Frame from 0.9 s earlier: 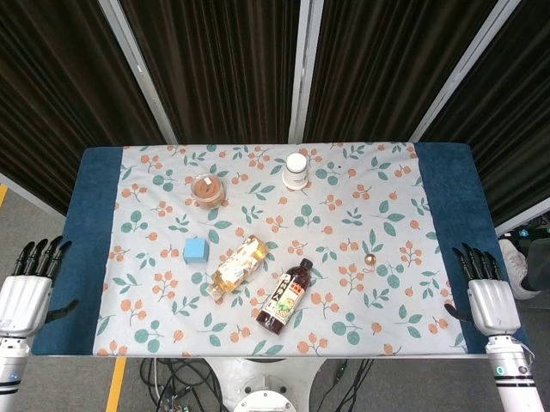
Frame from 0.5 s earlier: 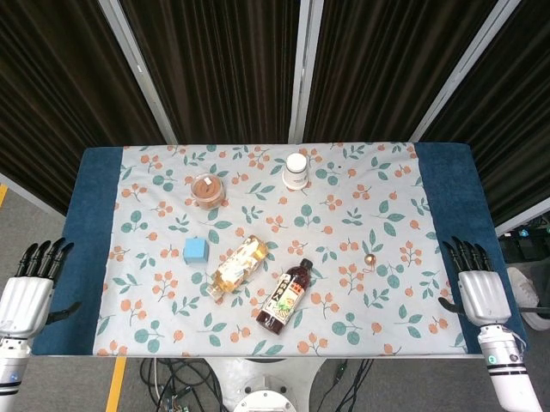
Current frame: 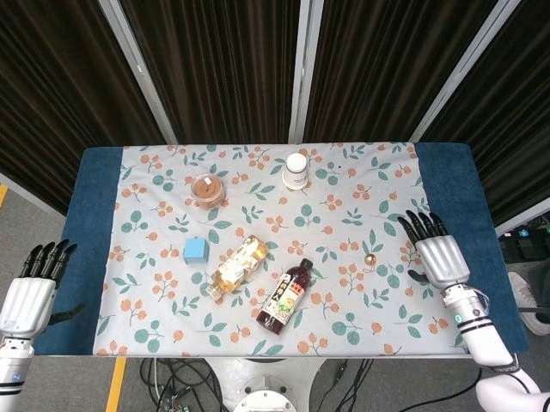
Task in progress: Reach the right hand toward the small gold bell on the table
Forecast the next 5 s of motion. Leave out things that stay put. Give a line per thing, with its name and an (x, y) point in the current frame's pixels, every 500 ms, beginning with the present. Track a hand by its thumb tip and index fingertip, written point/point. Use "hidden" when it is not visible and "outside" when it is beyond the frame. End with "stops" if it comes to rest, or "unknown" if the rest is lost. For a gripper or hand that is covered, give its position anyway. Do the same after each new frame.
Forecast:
small gold bell: (370, 259) (370, 259) (370, 259) (370, 259) (370, 259) (370, 259) (372, 258) (380, 254) (383, 250) (382, 253) (379, 257)
right robot hand: (408, 271)/(398, 218) (382, 268)/(363, 223) (377, 263)/(365, 239) (373, 260)/(367, 250) (373, 259)/(368, 253) (373, 258)/(370, 254) (375, 257)/(373, 254) (381, 253)/(379, 249) (385, 249)/(383, 245) (385, 253)/(383, 249) (381, 256)/(378, 252)

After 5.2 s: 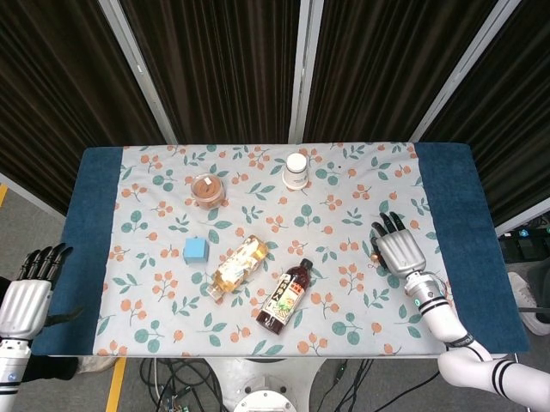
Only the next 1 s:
right robot hand: (379, 257)/(376, 252) (381, 258)/(376, 249) (388, 267)/(374, 226)

